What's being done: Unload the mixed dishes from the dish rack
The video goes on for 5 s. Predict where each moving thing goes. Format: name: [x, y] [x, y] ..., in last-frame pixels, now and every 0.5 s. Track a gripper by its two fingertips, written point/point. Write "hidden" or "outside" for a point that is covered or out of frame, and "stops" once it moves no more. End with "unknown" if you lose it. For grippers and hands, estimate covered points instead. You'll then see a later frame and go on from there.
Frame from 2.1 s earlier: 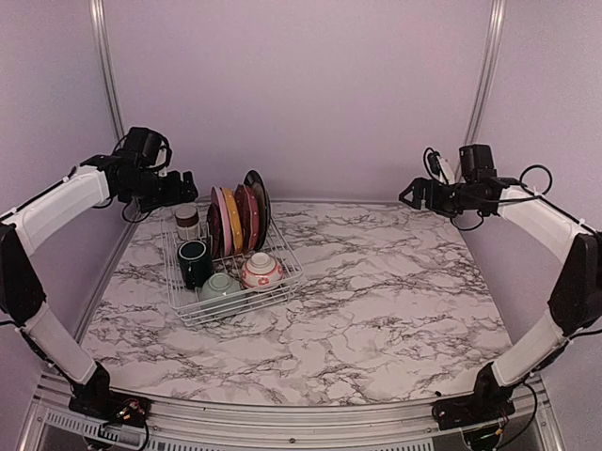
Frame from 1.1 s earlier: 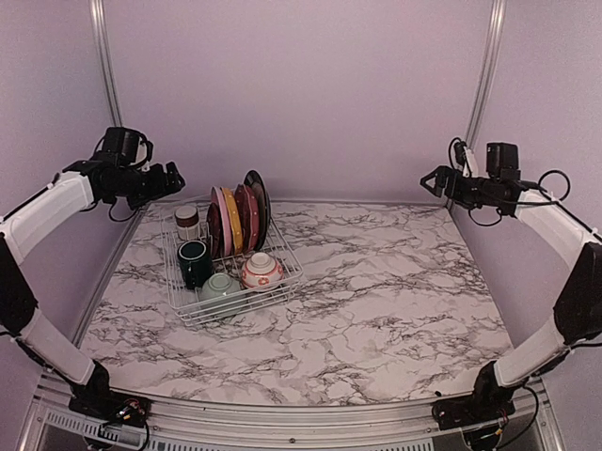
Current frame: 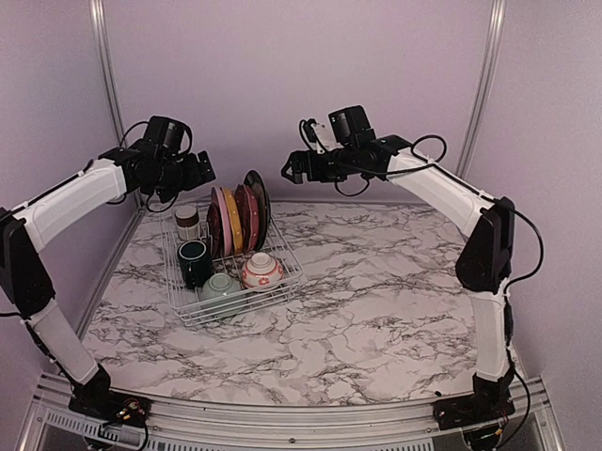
black-rimmed beige plate: [257, 210] [257, 210] [257, 210] [257, 210] [257, 210] [257, 210] [257, 210] [255, 210] [256, 204] [258, 192] [259, 187]
robot's left gripper: [180, 189]/[213, 173] [180, 190]/[212, 176] [241, 174]/[268, 165] [254, 191]/[277, 184] [259, 204]/[276, 198] [263, 197]/[272, 194] [264, 195]/[267, 194] [260, 194]/[261, 193] [257, 187]/[258, 187] [257, 174]/[258, 174] [257, 166]/[258, 166]
robot's right gripper: [285, 174]/[315, 174] [269, 196]/[298, 196] [295, 200]/[325, 202] [308, 190]/[338, 194] [313, 197]/[343, 200] [316, 191]/[346, 195] [317, 193]/[347, 197] [317, 194]/[348, 198] [316, 188]/[347, 193] [321, 178]/[353, 183] [330, 167]/[361, 176]

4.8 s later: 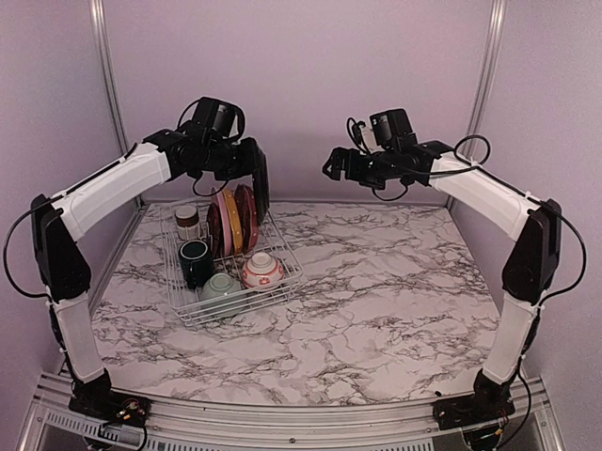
black-rimmed beige plate: [259, 183] [260, 193] [261, 216] [276, 226] [273, 245] [279, 253] [278, 252] [284, 251] [316, 236] [348, 221] [378, 242]
robot's left gripper: [257, 164]/[258, 164] [257, 179]/[258, 179] [260, 205]/[261, 205] [278, 222]/[279, 222] [275, 267]/[275, 268] [279, 280]/[279, 281] [279, 280]/[279, 281] [285, 283]/[285, 284] [278, 239]/[289, 283] [265, 180]/[295, 218] [238, 157]/[279, 179]
robot's right gripper: [326, 170]/[357, 178] [338, 160]/[367, 172] [332, 163]/[358, 179] [331, 167]/[355, 187] [328, 189]/[347, 206] [322, 229]/[339, 244] [315, 244]/[325, 255] [313, 251]/[313, 252] [327, 245]/[327, 246] [378, 223]/[378, 224] [407, 245]/[407, 246]

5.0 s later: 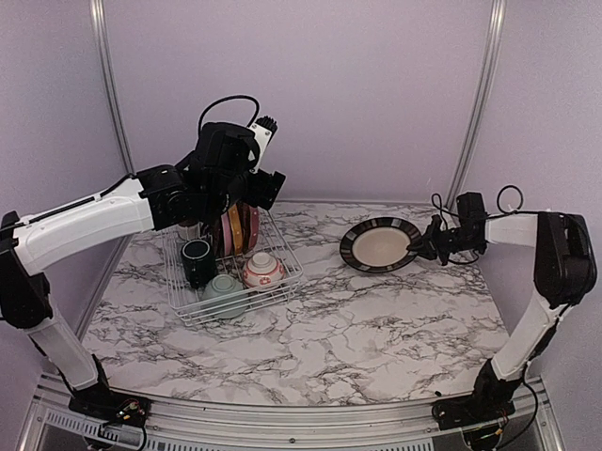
dark pink polka-dot plate: [246, 218] [246, 218] [246, 218] [246, 218] [246, 218] [246, 218] [246, 218] [246, 218] [247, 216] [251, 207] [258, 194]
robot's left gripper: [235, 158]/[276, 178] [218, 160]/[261, 168] [211, 169]/[253, 169] [230, 180]/[265, 178] [236, 194]/[259, 188] [247, 208]/[263, 203] [253, 208]/[259, 206] [254, 207]/[256, 206] [254, 200]/[256, 199] [257, 191]/[259, 190] [264, 187]/[265, 186]
robot's right gripper: [409, 247]/[409, 248] [404, 252]/[404, 253] [398, 250]/[402, 258] [396, 243]/[412, 264] [405, 230]/[425, 250] [408, 212]/[427, 233] [408, 209]/[426, 231] [408, 209]/[425, 231] [408, 204]/[426, 226] [409, 195]/[426, 217] [410, 191]/[427, 213]

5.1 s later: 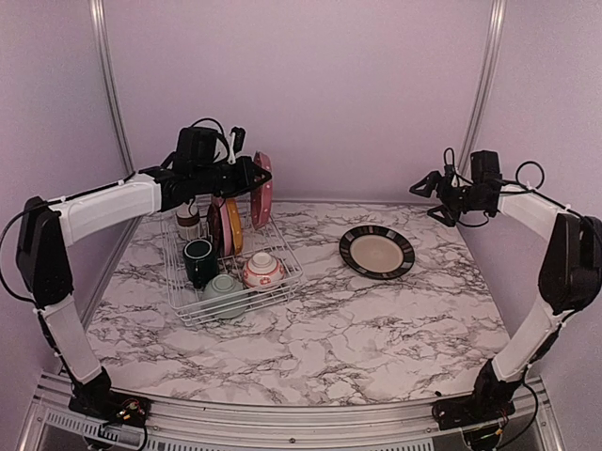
dark pink polka-dot plate: [261, 191] [267, 201] [273, 217] [277, 224] [282, 224] [288, 225] [288, 226] [311, 229] [338, 227] [371, 235] [379, 243]
robot's left gripper: [268, 177]/[269, 176] [274, 181]/[275, 181] [287, 223]/[288, 224] [292, 249]/[292, 251] [291, 264]/[291, 266] [291, 269]/[292, 270] [295, 269]/[296, 271] [289, 236]/[302, 278] [281, 206]/[305, 244] [255, 184]/[290, 208] [251, 184]/[286, 203]
robot's right gripper: [411, 190]/[427, 212] [410, 187]/[426, 210] [382, 186]/[398, 208] [339, 187]/[355, 207] [306, 204]/[325, 212] [314, 228]/[323, 229] [318, 228]/[319, 228] [334, 230]/[335, 230] [370, 219]/[371, 220] [402, 226]/[403, 226] [415, 233]/[416, 234]

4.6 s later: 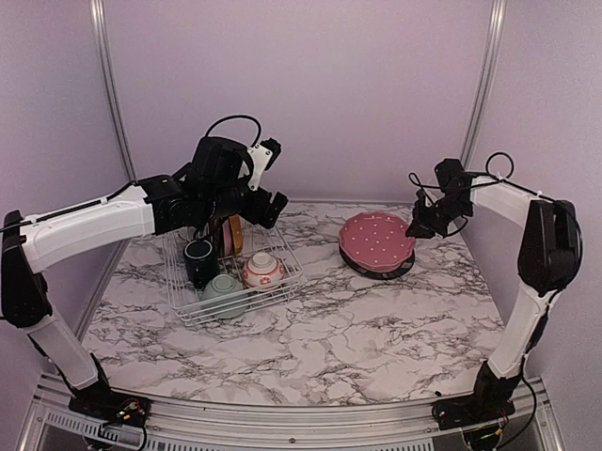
robot's left gripper: [251, 182]/[287, 203] [250, 184]/[286, 202] [244, 181]/[281, 198] [240, 180]/[277, 195] [232, 178]/[269, 188] [220, 168]/[254, 164] [226, 193]/[254, 184] [226, 206]/[248, 197] [228, 220]/[247, 213] [231, 219]/[245, 214] [234, 217]/[238, 215]
robot's right gripper: [408, 234]/[409, 234] [413, 236]/[414, 237] [410, 243]/[411, 243] [404, 239]/[415, 244] [401, 214]/[426, 225] [411, 184]/[436, 195] [412, 187]/[438, 198] [412, 188]/[438, 199] [412, 193]/[438, 204] stops

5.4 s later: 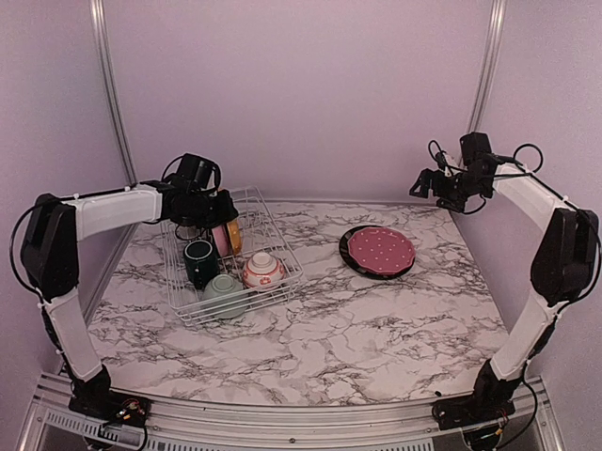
yellow polka-dot plate: [229, 221] [229, 219] [229, 214] [236, 216] [243, 211] [251, 194] [256, 194] [266, 213] [269, 220] [272, 226] [275, 230]
light pink plate: [215, 224] [217, 223] [221, 223] [227, 223] [233, 225] stops
small dark brown plate: [209, 232] [210, 232] [215, 231] [222, 232] [227, 233] stops
brown and white cup: [187, 223] [187, 223] [188, 223] [196, 222] [203, 222] stops
white bowl with red pattern: [262, 272] [262, 272] [262, 272] [267, 276] [270, 280] stops
robot's left gripper: [232, 216]/[237, 215] [231, 214]/[236, 212] [231, 203]/[235, 201] [237, 199]/[241, 197] [243, 191]/[246, 190] [250, 166]/[252, 165] [270, 171]/[271, 171] [287, 207]/[289, 208] [299, 246]/[300, 248] [299, 261]/[300, 263] [301, 267]/[301, 269]
robot's right gripper: [411, 193]/[436, 204] [410, 193]/[436, 205] [410, 193]/[435, 205] [409, 193]/[434, 204] [409, 192]/[434, 204] [409, 192]/[434, 204] [406, 191]/[430, 205] [386, 190]/[409, 205] [353, 195]/[374, 212] [315, 211]/[334, 223] [306, 240]/[318, 244]

